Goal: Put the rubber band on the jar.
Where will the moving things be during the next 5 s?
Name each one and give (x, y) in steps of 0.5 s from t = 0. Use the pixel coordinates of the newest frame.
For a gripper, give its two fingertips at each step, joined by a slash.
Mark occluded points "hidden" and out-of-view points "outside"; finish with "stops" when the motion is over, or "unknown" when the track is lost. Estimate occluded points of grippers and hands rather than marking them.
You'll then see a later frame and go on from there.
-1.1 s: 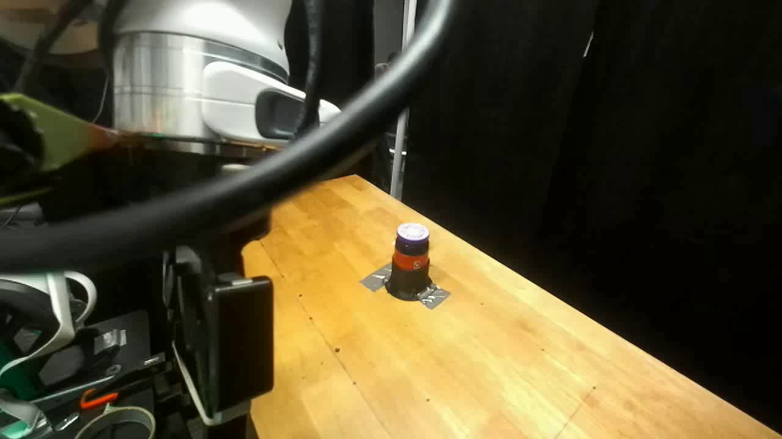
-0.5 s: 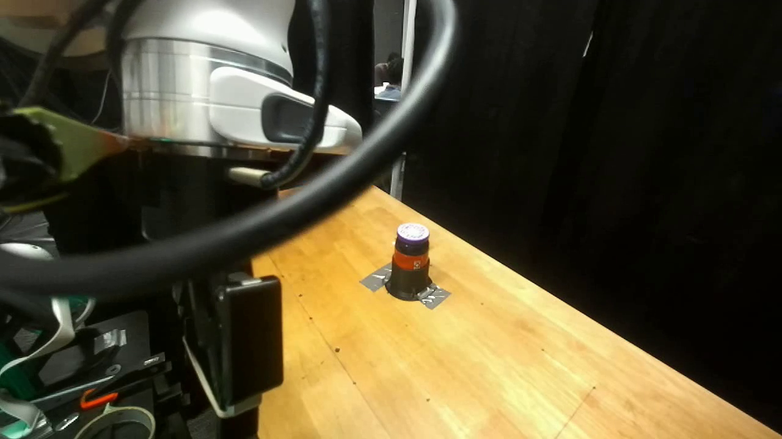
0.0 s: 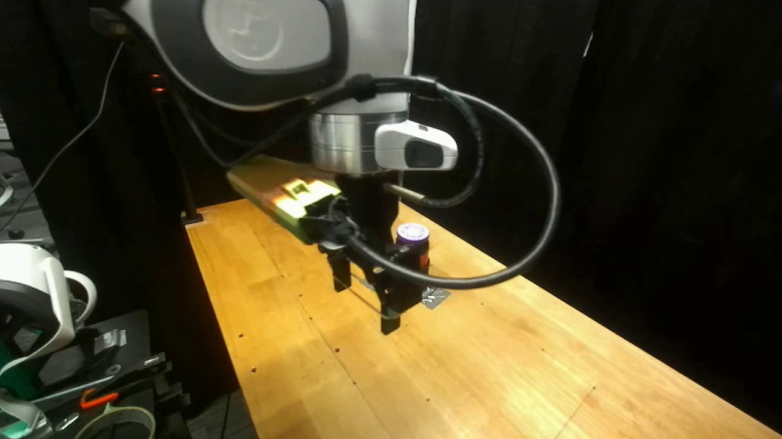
thin tan rubber band: (364, 296) (409, 266) (455, 237) (443, 226) (422, 224) (415, 232) (411, 235) (407, 235) stops
gripper: (389, 329)/(343, 292) (452, 286)/(411, 258) (474, 254)/(436, 233) (463, 242)/(429, 222) (439, 242)/(408, 222) (433, 248)/(400, 229) (430, 250)/(396, 234) (424, 250)/(388, 236) (406, 257)/(368, 243) (399, 254)/(368, 246) (389, 257)/(380, 254)

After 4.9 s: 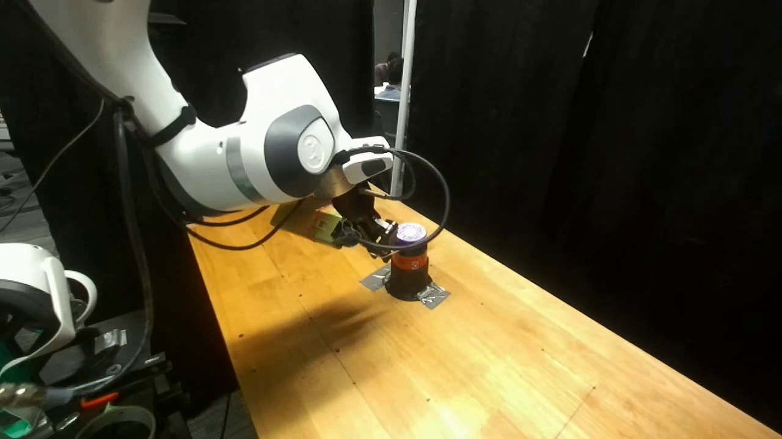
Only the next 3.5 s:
gripper: (387, 258)/(375, 254) (427, 236)/(420, 233) (412, 260)/(406, 256) (379, 277)/(374, 273) (374, 253)/(370, 250) (371, 265)/(367, 262) (398, 287)/(382, 279) (443, 338)/(401, 321)

